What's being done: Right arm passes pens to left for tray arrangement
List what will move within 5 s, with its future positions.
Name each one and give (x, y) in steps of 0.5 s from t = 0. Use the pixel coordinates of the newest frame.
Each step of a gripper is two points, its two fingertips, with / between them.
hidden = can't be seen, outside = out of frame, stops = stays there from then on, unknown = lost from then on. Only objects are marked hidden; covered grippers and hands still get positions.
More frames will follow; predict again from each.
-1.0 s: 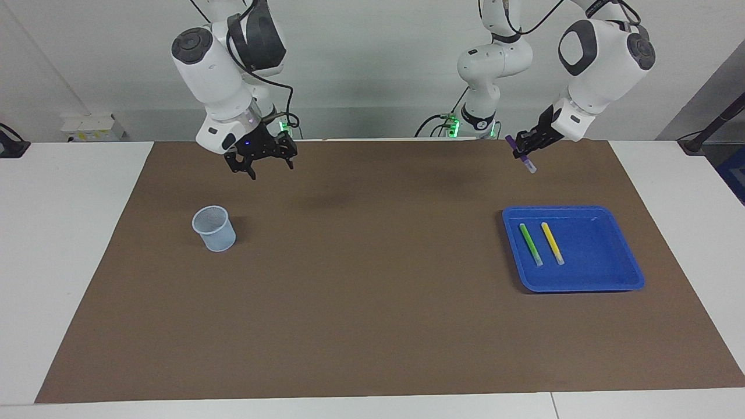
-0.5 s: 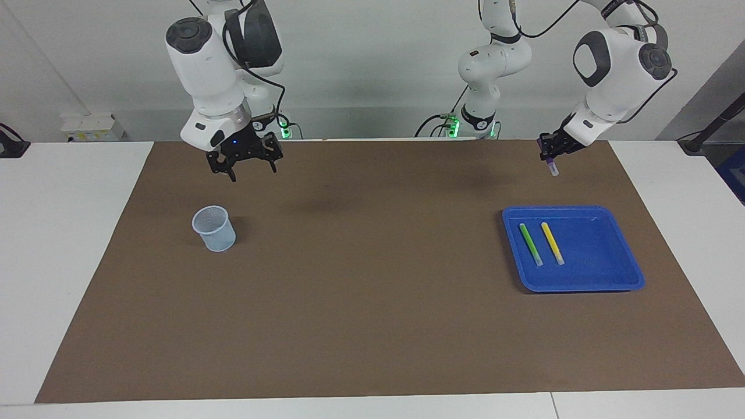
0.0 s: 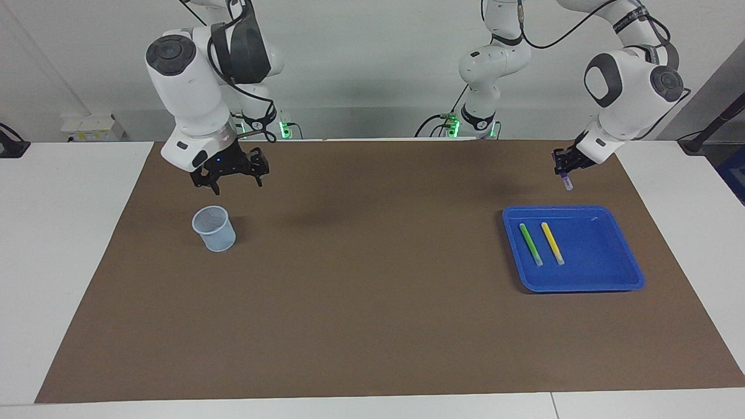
purple pen: (563, 170) (573, 198) (573, 221) (576, 232) stops
robot's left gripper: (564, 183)/(570, 183) (568, 205)/(573, 205) (568, 222)/(573, 222) (573, 233)/(578, 233) (575, 237)/(580, 237) (564, 237)/(591, 236) (570, 235)/(600, 235) (577, 223)/(611, 224) (573, 204)/(611, 203) (585, 173)/(625, 170) (586, 141)/(627, 137)
robot's right gripper: (206, 197)/(246, 191) (202, 184)/(241, 179) (199, 186)/(238, 182) (198, 188)/(237, 183) (199, 188)/(238, 183) (199, 188)/(238, 183) (199, 188)/(238, 183) (199, 188)/(238, 183) (194, 176)/(234, 172) (182, 157)/(223, 153) (177, 166)/(220, 162)

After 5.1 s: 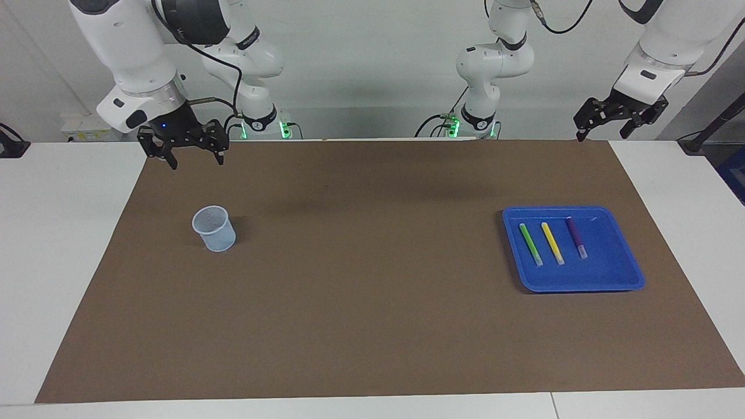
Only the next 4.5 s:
robot's left gripper: (583, 138)/(624, 135) (559, 150)/(597, 148) (557, 158)/(595, 156) (561, 167)/(599, 165) (569, 157)/(609, 154) stops

